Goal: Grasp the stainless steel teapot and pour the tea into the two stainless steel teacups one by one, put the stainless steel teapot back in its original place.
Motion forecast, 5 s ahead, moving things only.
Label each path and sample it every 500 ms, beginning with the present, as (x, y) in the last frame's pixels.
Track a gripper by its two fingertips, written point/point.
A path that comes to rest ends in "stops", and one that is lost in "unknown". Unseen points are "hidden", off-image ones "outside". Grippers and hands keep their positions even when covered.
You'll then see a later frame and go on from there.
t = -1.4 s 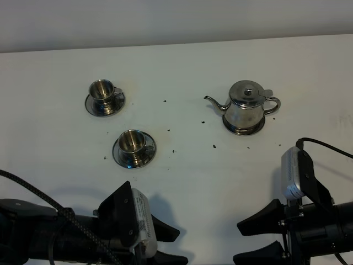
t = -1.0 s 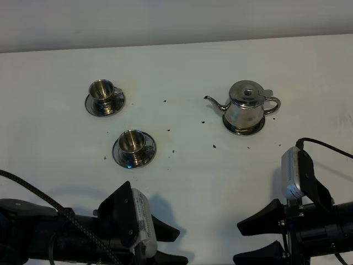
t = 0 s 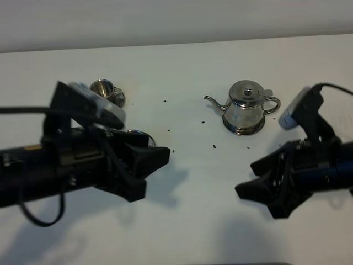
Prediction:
right gripper: (252, 168)/(236, 190) (248, 156)/(233, 179) (245, 144)/(230, 167) (243, 137)/(228, 160) (242, 135)/(227, 158) (243, 124)/(229, 146) (245, 102)/(236, 119) (248, 80)/(243, 92) (271, 88)/(270, 100) (273, 92)/(273, 104) (269, 98)/(270, 110)

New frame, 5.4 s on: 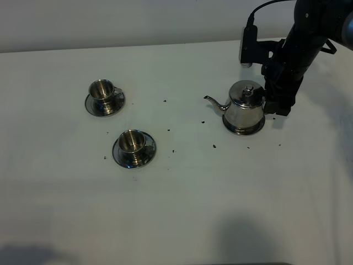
stainless steel teapot: (244, 105) (244, 105) (244, 105) (244, 105) (244, 105) (243, 103) (242, 103) (243, 101) (222, 91) (188, 76) (153, 68)
right gripper: (269, 100)/(269, 112) (268, 99)/(269, 110) (269, 98)/(270, 109) (269, 99)/(270, 109) (266, 103)/(267, 113) (266, 104)/(267, 108) (266, 103)/(267, 107) (267, 102)/(267, 105) (246, 93)/(246, 97) (212, 81)/(212, 85) (176, 73)/(176, 77)

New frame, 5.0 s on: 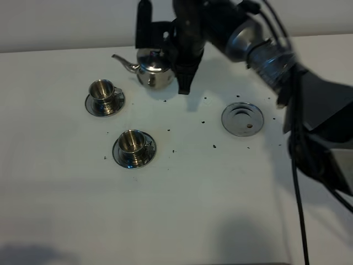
stainless steel teapot: (153, 68) (155, 74) (143, 65) (142, 66) (140, 67) (139, 66) (138, 64) (137, 64) (134, 62) (133, 59) (132, 57)
right gripper: (176, 73)/(176, 77) (177, 75)/(176, 79) (165, 64)/(164, 68) (163, 62)/(161, 66) (160, 61)/(159, 65) (158, 59)/(157, 62) (157, 55)/(155, 59) (155, 53)/(154, 57) (151, 48)/(150, 52) (150, 45)/(149, 49) (147, 42)/(146, 46)

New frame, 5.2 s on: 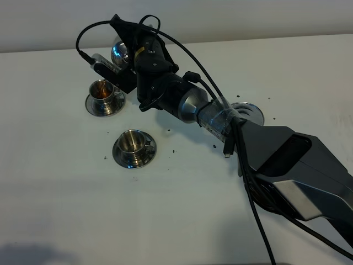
stainless steel teapot: (131, 56) (130, 55) (129, 55) (129, 55) (135, 59) (145, 67) (143, 87) (140, 91) (145, 80) (147, 64) (165, 78)
right gripper: (146, 41)/(145, 45) (145, 40)/(144, 44) (144, 39)/(143, 43) (144, 40)/(143, 43) (153, 47)/(151, 51) (166, 62)/(165, 65) (165, 90)/(164, 94) (163, 99)/(161, 103) (166, 91)/(164, 94) (171, 75)/(168, 79) (192, 89)/(190, 93)

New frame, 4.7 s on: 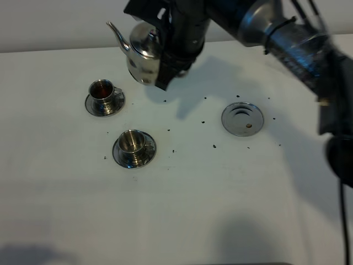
stainless steel teapot: (148, 54) (178, 97) (208, 139) (209, 143) (199, 135) (190, 127) (184, 123) (179, 121) (174, 119) (172, 119) (169, 114)
right gripper: (174, 66)/(172, 70) (206, 106)/(204, 110) (237, 146)/(236, 150) (237, 146)/(236, 151) (227, 134)/(227, 138) (217, 122)/(217, 126) (209, 115)/(210, 119) (203, 110)/(203, 114) (197, 105)/(197, 109) (192, 102)/(193, 106) (188, 95)/(189, 99)

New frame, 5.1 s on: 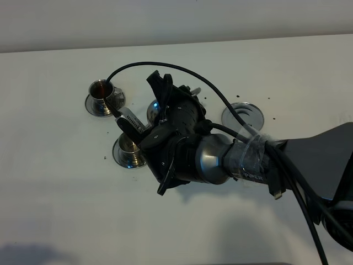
stainless steel teapot: (169, 113) (168, 112) (165, 109) (162, 107) (160, 105) (158, 103) (156, 101) (156, 101) (155, 100) (155, 100) (162, 106)
right gripper: (187, 94)/(188, 98) (184, 91)/(186, 95) (180, 87)/(182, 91) (176, 84)/(178, 87) (172, 81)/(174, 84) (169, 78)/(171, 81) (165, 77)/(168, 79) (164, 76)/(167, 79) (162, 76)/(165, 78) (162, 75)/(165, 78) (174, 84)/(176, 87)

